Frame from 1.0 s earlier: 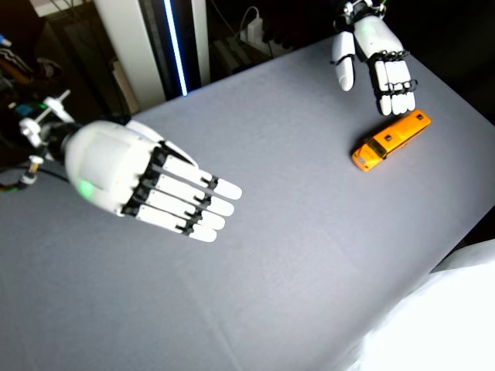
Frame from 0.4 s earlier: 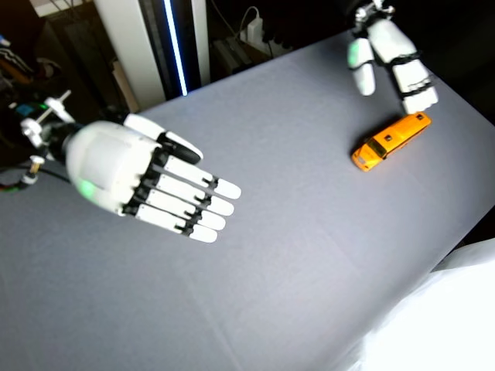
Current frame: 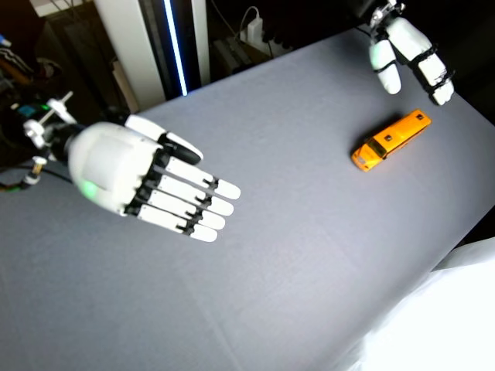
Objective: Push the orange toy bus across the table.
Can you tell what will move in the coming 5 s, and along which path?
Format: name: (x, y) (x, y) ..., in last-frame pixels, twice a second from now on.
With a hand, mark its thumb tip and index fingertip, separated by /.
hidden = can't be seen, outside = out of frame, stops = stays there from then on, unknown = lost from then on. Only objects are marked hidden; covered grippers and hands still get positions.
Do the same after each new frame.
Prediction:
orange toy bus: (391, 140) (391, 140) (391, 140) (391, 140) (369, 157) (343, 172) (321, 185) (284, 206) (242, 231) (205, 252) (176, 269)
left robot hand: (200, 158)/(237, 193) (200, 158)/(237, 194) (202, 158)/(238, 192) (203, 158)/(240, 192) (203, 158)/(240, 192) (203, 158)/(240, 192) (202, 160)/(239, 194) (202, 160)/(239, 193) (205, 151)/(243, 185) (202, 123)/(240, 130) (201, 94)/(237, 77)
right robot hand: (394, 91)/(439, 103) (398, 95)/(436, 106) (393, 101)/(427, 113) (386, 106)/(425, 115) (372, 116)/(410, 131) (358, 118)/(397, 140) (334, 137)/(368, 163) (305, 146)/(334, 178) (332, 112)/(374, 140) (344, 66)/(401, 80) (346, 38)/(411, 42)

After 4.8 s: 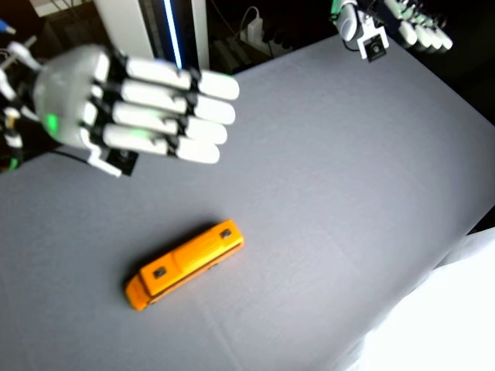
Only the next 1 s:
orange toy bus: (184, 264) (164, 276) (145, 288)
left robot hand: (200, 103)/(236, 90) (204, 82)/(238, 57) (209, 61)/(240, 24)

